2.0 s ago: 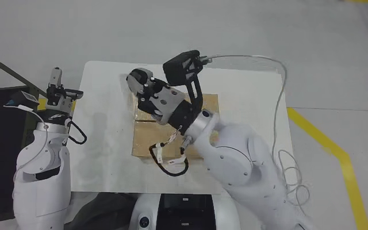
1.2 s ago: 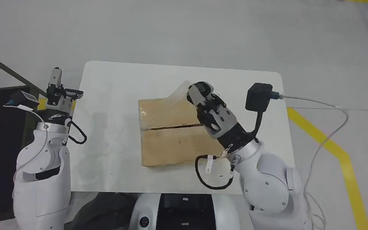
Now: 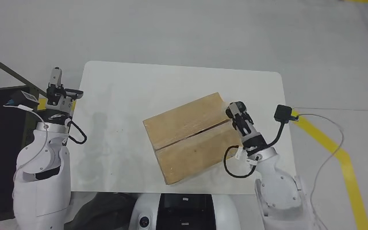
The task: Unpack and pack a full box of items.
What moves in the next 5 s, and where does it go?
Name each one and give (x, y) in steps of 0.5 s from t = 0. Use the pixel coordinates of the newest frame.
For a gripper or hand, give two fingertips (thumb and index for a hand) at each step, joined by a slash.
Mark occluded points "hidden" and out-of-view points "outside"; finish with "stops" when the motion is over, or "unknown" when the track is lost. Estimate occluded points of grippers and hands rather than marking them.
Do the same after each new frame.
brown cardboard box: (193, 138) (193, 138) (195, 138) (200, 138) (203, 138) stops
clear tape strip: (191, 129) (194, 133) (197, 135) (202, 136) (205, 136) stops
robot's right gripper: (230, 102)/(230, 102) (233, 111)/(233, 111) (238, 116)/(238, 116) (240, 115)/(240, 115) (239, 111)/(239, 111) (239, 112)/(240, 112) (238, 111)/(238, 112) (228, 107)/(258, 119) (230, 97)/(261, 112) (207, 96)/(207, 96) (188, 128)/(188, 128)

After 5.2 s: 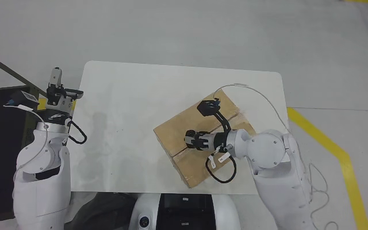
robot's right gripper: (183, 139)/(184, 139) (182, 140)/(182, 140) (172, 151)/(172, 150) (168, 157)/(168, 157) (172, 152)/(172, 152) (190, 142)/(190, 142) (207, 129)/(207, 129) (194, 136)/(195, 136) (181, 144)/(181, 144) (176, 146)/(176, 146) (197, 135)/(197, 135)

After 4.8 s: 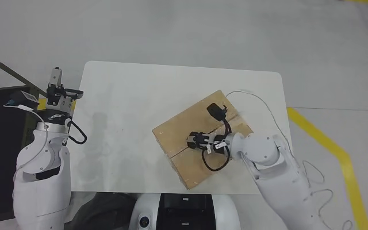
robot's right gripper: (186, 138)/(186, 138) (206, 129)/(207, 129) (195, 132)/(195, 132) (184, 137)/(185, 137) (202, 126)/(203, 126) (215, 118)/(215, 118) (226, 113)/(226, 113) (233, 111)/(233, 111) (243, 106)/(243, 107) (257, 97)/(257, 98) (259, 88)/(262, 109)

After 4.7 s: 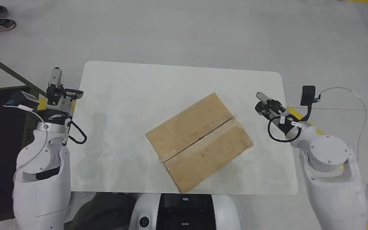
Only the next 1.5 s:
robot's right gripper: (257, 91)/(259, 102) (260, 88)/(262, 109) stops

